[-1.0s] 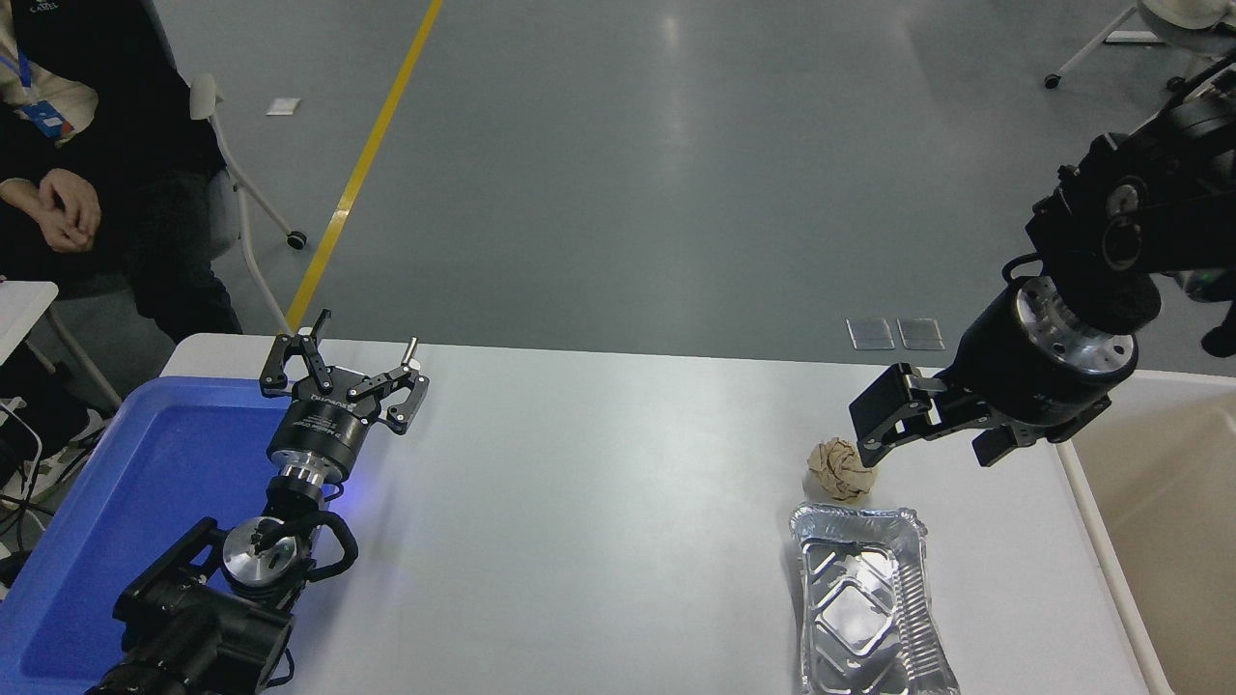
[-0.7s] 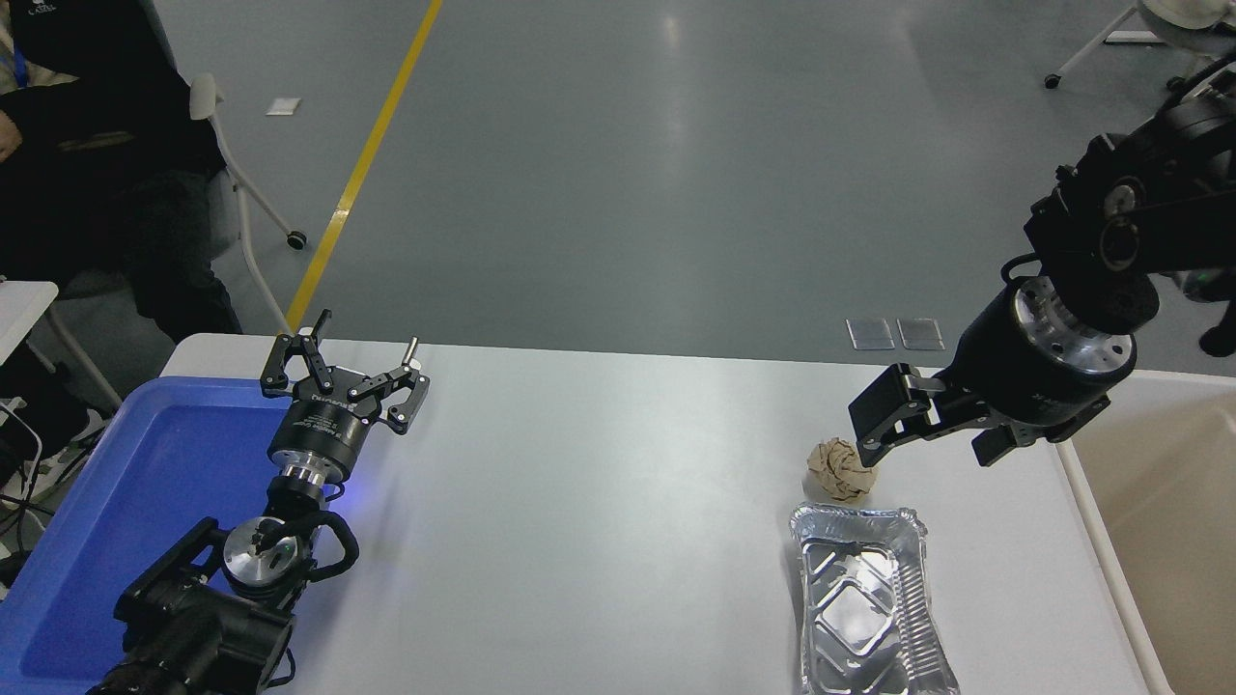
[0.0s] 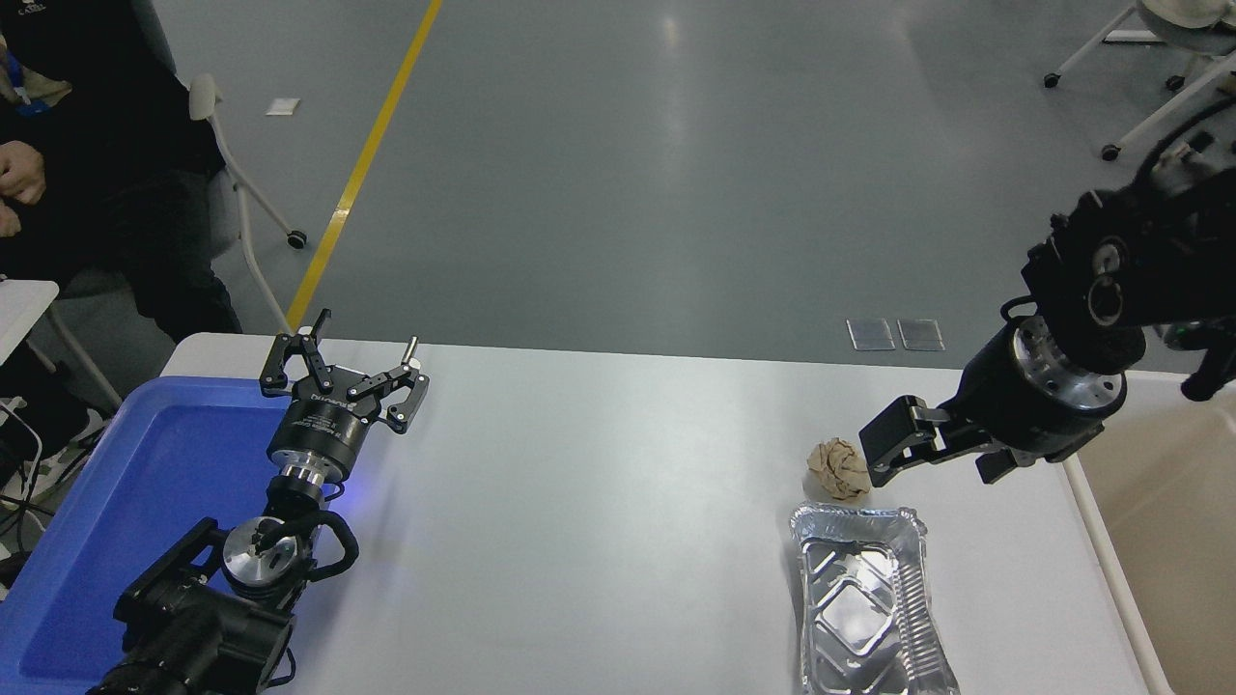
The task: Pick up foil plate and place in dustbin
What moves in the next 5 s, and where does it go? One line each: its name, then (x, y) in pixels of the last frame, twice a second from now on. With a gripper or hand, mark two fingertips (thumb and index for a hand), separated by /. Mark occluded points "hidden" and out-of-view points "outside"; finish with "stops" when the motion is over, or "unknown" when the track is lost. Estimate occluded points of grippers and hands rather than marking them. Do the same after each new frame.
silver foil tray: (869, 610) (869, 610) (869, 610) (869, 610) (869, 610) (889, 603) (917, 546) (953, 423) (1011, 299) (1127, 144) (1234, 127)
human hand on the left: (13, 212)/(17, 230) (42, 231)/(52, 253) outside outside outside outside outside outside outside (6, 118)/(4, 131) outside
human hand on the right: (2, 168)/(4, 189) (31, 212)/(44, 231) (18, 31)/(5, 58) outside (39, 71)/(33, 102) (10, 6)/(0, 19) outside outside (17, 0)/(8, 12) (92, 71)/(88, 108) (82, 132)/(74, 151)
robot's right gripper: (886, 478)/(988, 475) (910, 528)/(997, 518) (905, 602)/(984, 595) (906, 621)/(982, 618) (923, 622)/(957, 621) (940, 617)/(940, 617) (970, 554)/(970, 554) (1013, 435)/(1013, 435) (1078, 304)/(1078, 304) (1196, 173)/(1196, 173) outside

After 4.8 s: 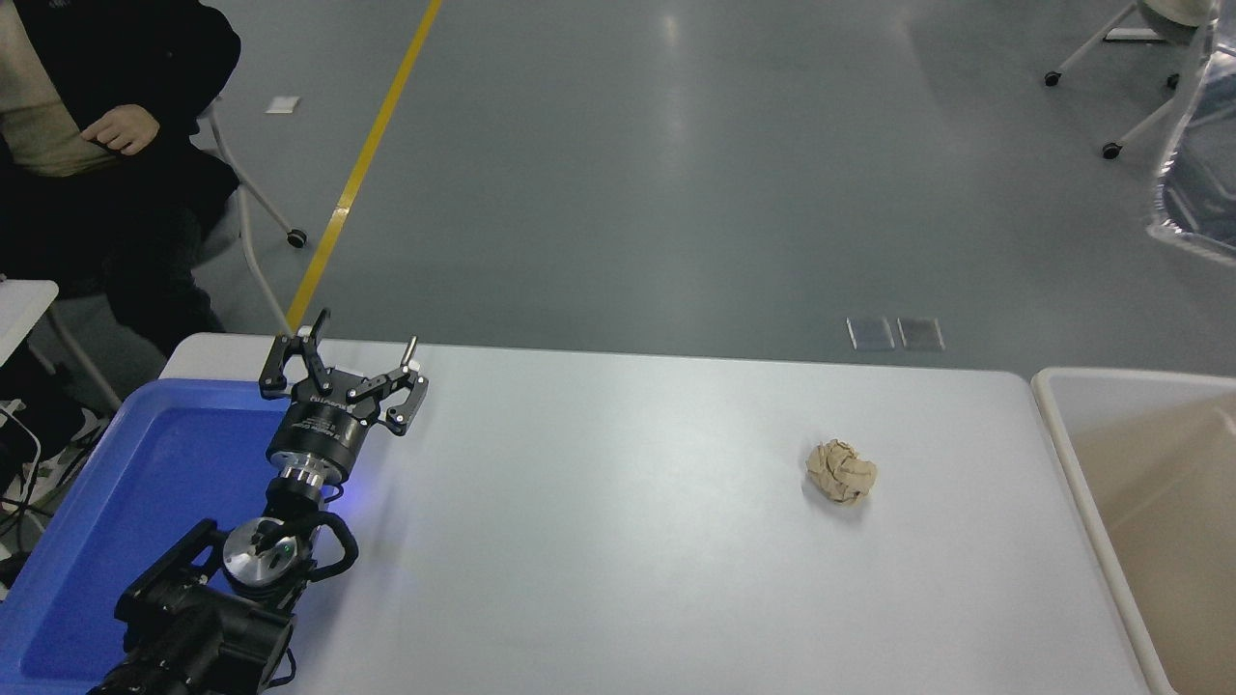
silver foil tray: (1234, 127) hidden (1234, 363) (1234, 439) (1182, 518) (1132, 576) (1122, 589) stops
human hand on the left: outside (35, 160)/(46, 183) (80, 168)/(94, 185) (84, 138)/(99, 165) stops
human hand on the right: (104, 116)/(83, 135) (45, 158)/(58, 177) (35, 121)/(43, 140) (54, 132)/(50, 164) (52, 140)/(48, 173) stops
robot's right gripper: outside outside outside outside outside outside outside (1121, 103)/(1164, 175) (927, 255)/(1011, 275) (895, 385)/(988, 383) (853, 434)/(951, 430)

